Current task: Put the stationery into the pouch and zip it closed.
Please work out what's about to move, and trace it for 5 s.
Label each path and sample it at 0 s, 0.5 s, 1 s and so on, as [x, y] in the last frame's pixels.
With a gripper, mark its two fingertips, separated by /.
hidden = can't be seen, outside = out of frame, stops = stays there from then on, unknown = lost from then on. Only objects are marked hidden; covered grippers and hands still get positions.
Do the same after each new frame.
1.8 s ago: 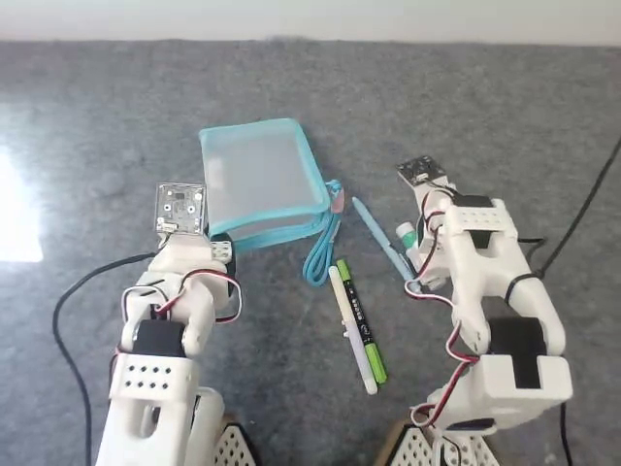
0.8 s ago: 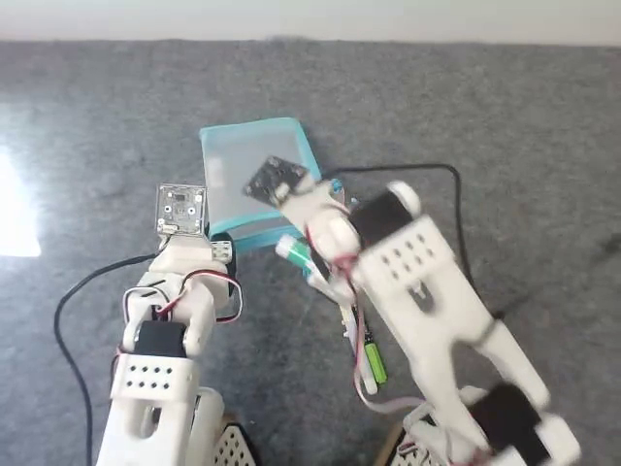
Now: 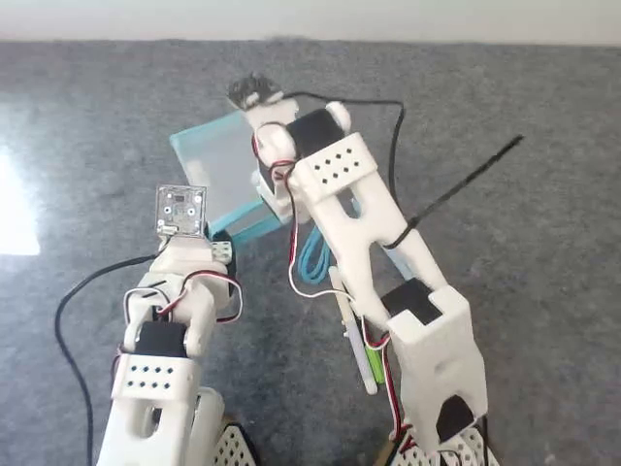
blue-trimmed mesh pouch: [246, 173] [246, 170] [256, 182] [255, 180] [254, 180] [254, 180] [254, 180] [254, 180] [250, 178] [245, 176] [241, 174]
green and white glue stick: [269, 180] [262, 174] [251, 178] [250, 159] [249, 149] [249, 149] [249, 149] [249, 149] [244, 147] [238, 146] [232, 144]
light blue pen: [386, 246] [386, 246] hidden hidden [388, 245] [393, 244] [398, 243] [371, 267] [317, 261] [287, 220] [256, 179]
left gripper: [208, 230]/[215, 230] [207, 229]/[214, 229] [208, 231]/[215, 231] [201, 223]/[209, 223] [197, 218]/[206, 218] stops
right gripper: [263, 188]/[279, 178] [257, 181]/[281, 166] [278, 184]/[306, 167] [345, 238]/[371, 224] [388, 269]/[410, 257] [396, 265]/[412, 255] [404, 260]/[414, 253] [399, 302]/[410, 292] [343, 284]/[355, 272] [300, 236]/[315, 223] [258, 187]/[276, 174]

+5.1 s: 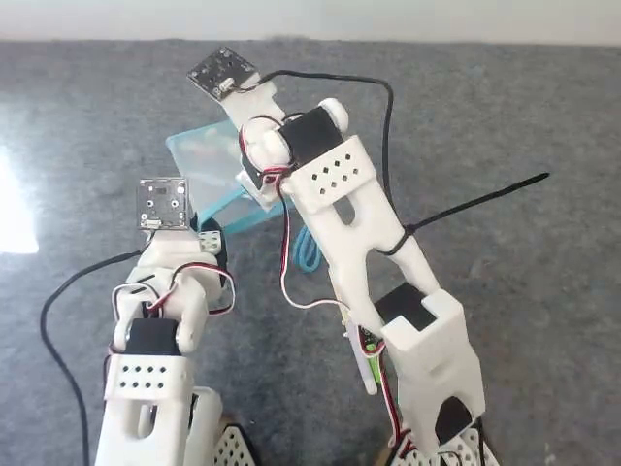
blue-trimmed mesh pouch: [240, 174] [241, 176] [241, 176] [241, 176] [241, 176] [241, 176] [241, 176] [243, 176] [244, 176] [249, 176] [263, 178]
green and white glue stick: [231, 144] [232, 144] [232, 144] [232, 144] [232, 144] [232, 144] [232, 144] [233, 143] [234, 143] [240, 143] [259, 142]
light blue pen: [250, 171] [246, 168] [246, 168] [246, 168] [246, 168] [246, 168] [246, 168] [247, 168] [248, 168] [254, 168] [268, 167]
green and black marker: [361, 321] [361, 321] [363, 321] [365, 321] [366, 307] [336, 249] [320, 238] [316, 241] [318, 246] [317, 241] [302, 205]
left gripper: [196, 218]/[205, 218] [196, 218]/[205, 218] [196, 218]/[205, 218] [196, 218]/[205, 218] [196, 218]/[205, 218] [197, 218]/[206, 218] [197, 218]/[206, 218] [199, 219]/[208, 219] [202, 220]/[211, 220] [210, 223]/[219, 223] [231, 228]/[240, 229]
right gripper: [249, 178]/[268, 164] [304, 240]/[325, 224] [327, 278]/[348, 265] [351, 317]/[371, 305] [360, 307]/[371, 299] [328, 248]/[339, 238] [310, 235]/[320, 226] [303, 236]/[314, 227] [303, 239]/[314, 229] [301, 234]/[312, 224] [291, 204]/[303, 193]

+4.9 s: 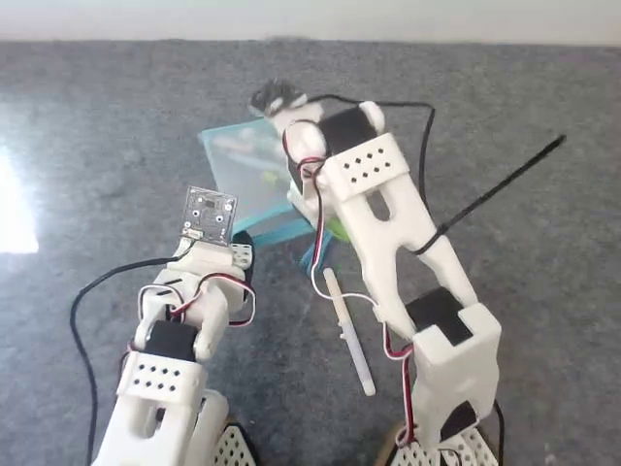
green and white glue stick: [262, 143] [249, 138] [265, 144] stops
light blue pen: [271, 168] [258, 164] [262, 170] stops
green and black marker: [307, 208] [284, 192] [278, 205] [271, 208] [271, 208] [271, 208] [271, 208] [271, 208] [271, 208] [277, 206] [277, 206]
cream and lavender pen: [348, 332] [348, 332] [348, 332] [350, 331] [365, 315] [403, 258] [403, 264] [404, 264] [409, 276] [367, 280] [320, 259]
left gripper: [231, 229]/[240, 230] [233, 225]/[242, 226] [213, 228]/[221, 228] [201, 227]/[210, 227] [201, 227]/[210, 227] [201, 227]/[210, 227] [201, 227]/[210, 227] [201, 227]/[210, 227] [202, 227]/[211, 227] [209, 227]/[217, 227] [209, 227]/[217, 227]
right gripper: [296, 207]/[307, 197] [271, 192]/[288, 179] [305, 248]/[324, 234] [336, 322]/[356, 309] [354, 309]/[367, 302] [395, 256]/[409, 251] [394, 261]/[412, 255] [401, 275]/[413, 270] [409, 285]/[420, 277] [390, 310]/[401, 299] [335, 278]/[346, 268]

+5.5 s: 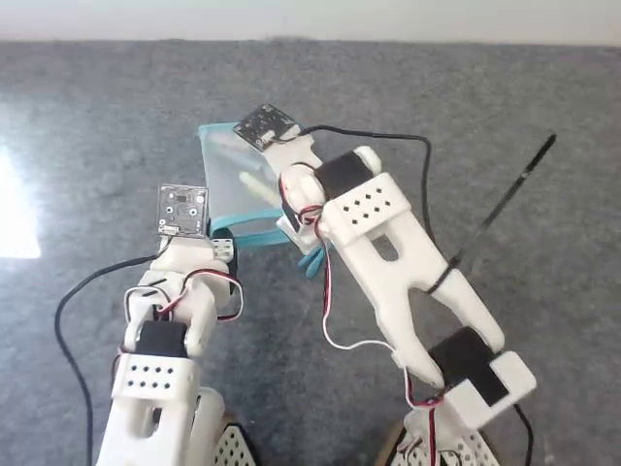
blue-trimmed mesh pouch: [262, 182] [255, 180] [230, 181] [222, 181] [223, 181] [227, 180] [228, 179] [246, 180] [293, 193] [328, 213] [314, 213]
green and white glue stick: hidden [256, 142] [246, 152] [238, 153] [238, 153] [239, 152] [240, 151] [262, 151] [323, 163] [367, 183] [350, 183]
light blue pen: [265, 170] [255, 168] [239, 174] [230, 175] [229, 174] [231, 173] [232, 172] [252, 173] [305, 183] [344, 199] [328, 202]
green and black marker: [277, 206] [273, 201] [246, 193] [233, 192] [232, 191] [235, 189] [236, 189] [253, 190] [296, 201] [325, 221] [310, 227]
cream and lavender pen: [288, 210] [272, 206] [236, 198] [217, 192] [216, 189] [218, 188] [219, 188] [236, 189] [279, 199] [307, 215] [291, 212]
left gripper: [209, 227]/[217, 227] [209, 226]/[217, 226] [160, 205]/[169, 204] [152, 204]/[161, 203] [155, 203]/[164, 202] [161, 202]/[170, 201] [163, 203]/[172, 202] [180, 209]/[188, 208] [214, 219]/[223, 220] [233, 226]/[242, 227] [223, 228]/[231, 230]
right gripper: [285, 215]/[296, 204] [315, 205]/[400, 144] [380, 212]/[477, 165] [324, 232]/[412, 163] [304, 238]/[384, 161] [293, 240]/[366, 159] [308, 218]/[340, 183] [312, 214]/[321, 206] [291, 249]/[301, 240] [271, 286]/[278, 276] [282, 303]/[288, 282]

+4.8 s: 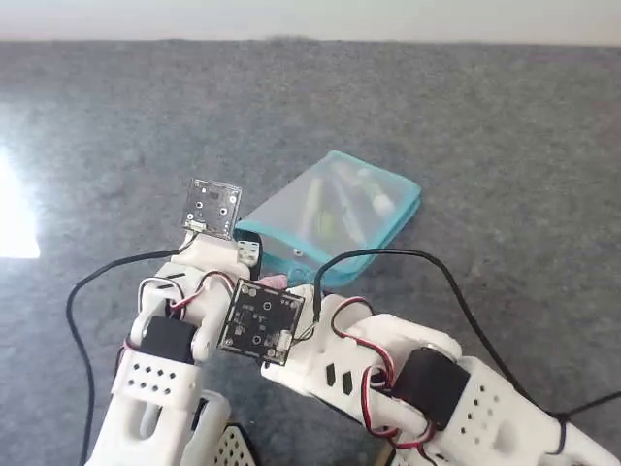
blue-trimmed mesh pouch: [332, 219] [287, 204] [269, 198] [269, 198] [270, 198] [270, 197] [269, 195] [263, 183] [256, 176] [250, 174] [246, 178]
green and white glue stick: [371, 190] [318, 173] [297, 166] [298, 165] [298, 165] [298, 166] [298, 167] hidden hidden hidden hidden
light blue pen: [347, 207] [299, 194] [280, 189] [281, 189] [281, 188] [281, 189] [279, 187] [273, 178] [267, 171] [261, 170] [258, 172]
green and black marker: [325, 231] [287, 220] [272, 215] [272, 215] [273, 214] [273, 214] [272, 211] [267, 195] [264, 186] hidden hidden
cream and lavender pen: [309, 217] [266, 205] [249, 200] [250, 200] [251, 200] [252, 200] [252, 198] [252, 188] [248, 181] [240, 180] [236, 182]
left gripper: [236, 229]/[244, 231] [203, 227]/[212, 228] [191, 226]/[200, 227] [193, 225]/[202, 226] [194, 224]/[203, 225] [194, 224]/[203, 225] [191, 224]/[205, 224] [175, 220]/[215, 219] [187, 222]/[240, 225] [231, 231]/[281, 241] [237, 228]/[278, 232]
right gripper: [272, 293]/[278, 282] [297, 318]/[302, 281] [304, 313]/[314, 262] [299, 289]/[319, 230] [296, 267]/[322, 208] [300, 260]/[318, 225] [303, 250]/[314, 235] [305, 228]/[315, 217] [304, 214]/[314, 205] [299, 213]/[309, 203] [294, 218]/[303, 208]

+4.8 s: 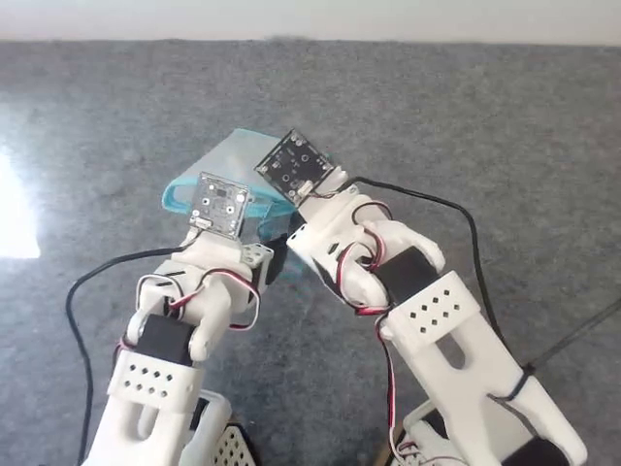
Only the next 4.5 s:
blue-trimmed mesh pouch: [246, 176] [246, 181] [247, 182] [248, 182] [248, 182] [244, 181] [240, 181] [238, 181] [236, 181] [231, 177]
cream and lavender pen: [237, 181] [234, 184] [235, 185] [236, 186] [236, 187] [233, 186] [230, 185] [228, 185] [226, 185] [222, 182]
left gripper: [231, 229]/[287, 234] [247, 228]/[265, 229] [251, 228]/[261, 230] [252, 230]/[262, 232] [250, 231]/[259, 233] [237, 229]/[247, 231] [225, 227]/[234, 229] [214, 224]/[223, 226] [211, 223]/[220, 225] [200, 221]/[209, 223]
right gripper: [293, 216]/[303, 206] [295, 221]/[304, 211] [293, 234]/[310, 213] [291, 249]/[317, 214] [287, 259]/[320, 212] [276, 256]/[308, 201] [266, 252]/[296, 189] [261, 250]/[289, 187] [259, 250]/[284, 190] [249, 245]/[274, 183]

